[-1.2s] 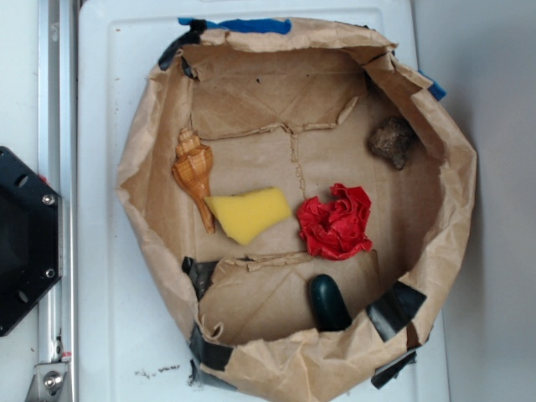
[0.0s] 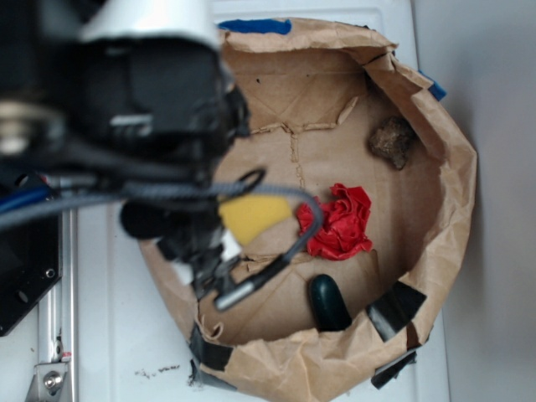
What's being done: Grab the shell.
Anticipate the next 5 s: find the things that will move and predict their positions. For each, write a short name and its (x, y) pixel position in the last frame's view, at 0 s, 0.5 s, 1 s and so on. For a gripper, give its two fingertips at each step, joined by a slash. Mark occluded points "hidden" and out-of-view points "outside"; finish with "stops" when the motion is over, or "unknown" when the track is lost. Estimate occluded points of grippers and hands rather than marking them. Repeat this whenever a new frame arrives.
yellow sponge: (248, 214) (248, 214) (248, 214) (248, 214) (248, 214) (248, 214) (239, 217) (225, 217) (223, 219) (224, 222) (225, 222)
black robot gripper: (209, 256)/(155, 168) (242, 232)/(172, 149) (287, 214)/(200, 138) (331, 202)/(225, 137) (308, 192)/(195, 139) (288, 206)/(183, 163) (272, 217)/(172, 178) (255, 208)/(159, 170) (252, 190)/(156, 157) (253, 173)/(156, 145) (253, 173)/(159, 146)

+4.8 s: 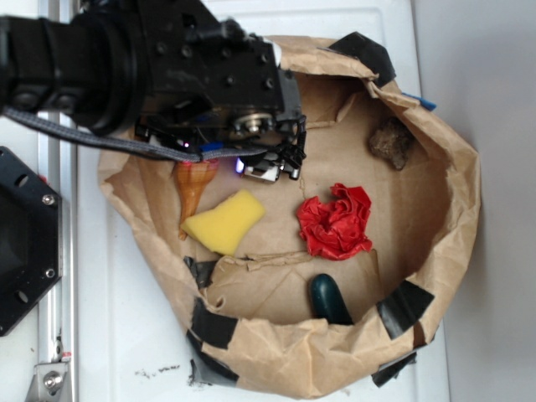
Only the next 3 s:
orange spiral shell: (195, 175) (199, 179) (200, 187) (196, 192) (218, 197) (247, 202) (276, 207)
yellow sponge: (224, 223) (227, 222) (227, 225) (226, 229) (229, 224) (232, 217) (235, 209)
black robot gripper: (253, 170)/(156, 142) (249, 178)/(164, 152) (240, 182)/(170, 158) (236, 185)/(169, 157) (261, 201)/(196, 159) (292, 219)/(230, 163) (324, 238)/(265, 166)

